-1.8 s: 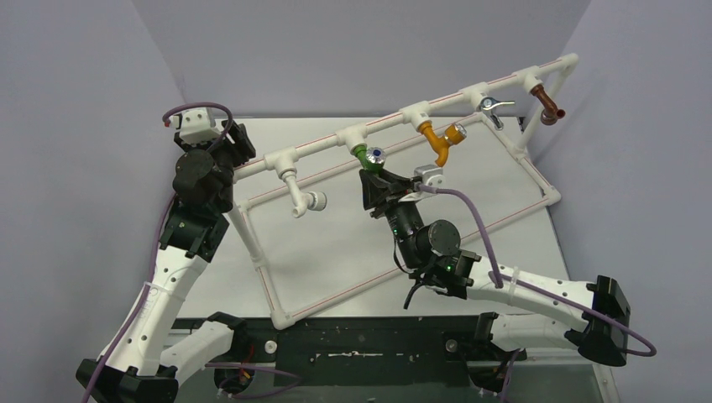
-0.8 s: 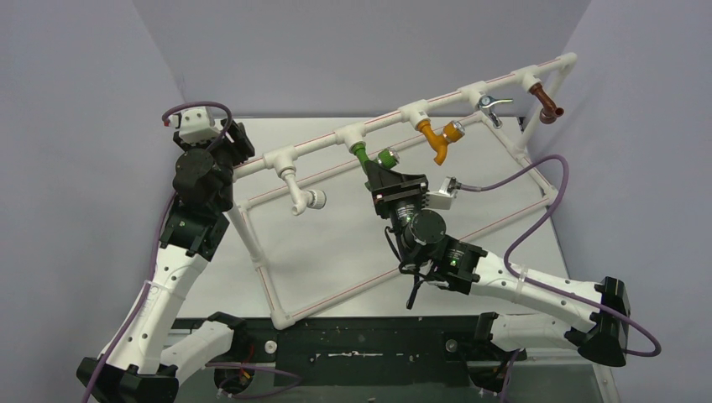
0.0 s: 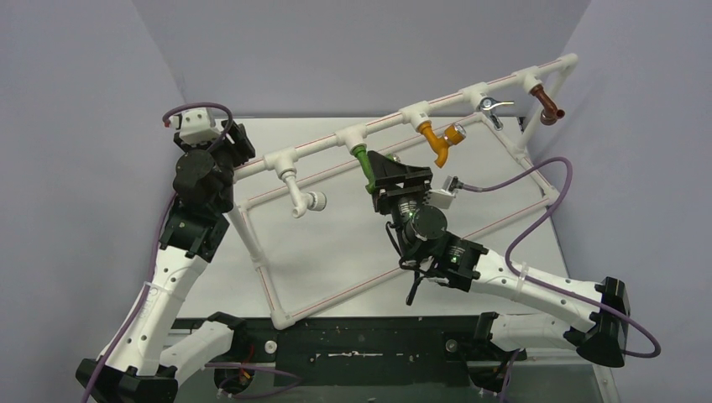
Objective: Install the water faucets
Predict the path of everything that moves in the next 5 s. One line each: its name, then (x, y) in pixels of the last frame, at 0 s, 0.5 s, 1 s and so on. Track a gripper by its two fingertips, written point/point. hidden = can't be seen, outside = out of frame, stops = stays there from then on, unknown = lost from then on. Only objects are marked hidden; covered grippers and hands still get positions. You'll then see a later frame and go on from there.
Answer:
robot's right gripper: (370, 153)/(370, 169) (363, 152)/(367, 175) (374, 158)/(387, 177) (371, 175)/(403, 167) (369, 203)/(394, 162) (376, 198)/(379, 170) (369, 186)/(365, 170) (371, 176)/(369, 165) (369, 172)/(371, 165) (364, 173)/(374, 166) (363, 169)/(373, 168)

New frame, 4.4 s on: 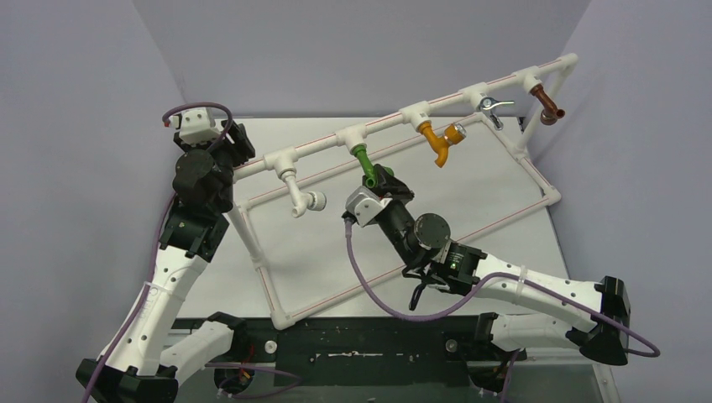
robot's right gripper: (365, 174)/(373, 166) (363, 170)/(374, 167) (365, 168)/(370, 171) (367, 165)/(368, 171) (367, 165)/(368, 171) (375, 146)/(374, 168) (385, 148)/(392, 168) (362, 170)/(394, 155) (376, 198)/(397, 162) (381, 195)/(387, 167) (371, 196)/(369, 175)

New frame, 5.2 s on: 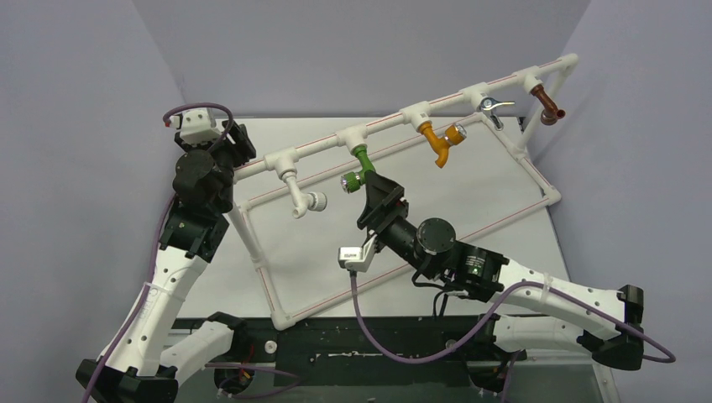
robot's right gripper: (367, 193)/(364, 173) (363, 185)/(361, 168) (360, 176)/(361, 169) (360, 177)/(368, 167) (374, 157)/(379, 154) (379, 172)/(408, 145) (373, 194)/(388, 157) (364, 190)/(365, 165) (363, 169)/(363, 163) (361, 170)/(364, 160) (358, 185)/(366, 158)

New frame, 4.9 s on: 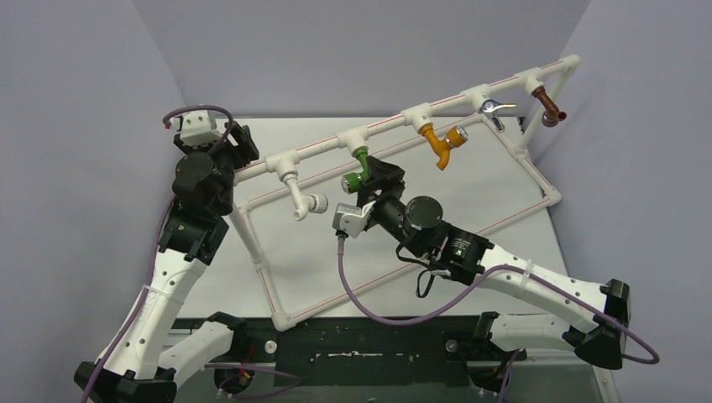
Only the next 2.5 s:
robot's left gripper: (217, 132)/(246, 126) (214, 134)/(249, 126) (185, 118)/(228, 111) (204, 141)/(246, 149) (229, 167)/(267, 181) (236, 175)/(274, 194)
robot's right gripper: (359, 182)/(366, 158) (377, 204)/(395, 162) (406, 216)/(440, 179) (423, 222)/(462, 210) (468, 215)/(503, 221) (465, 213)/(499, 219)

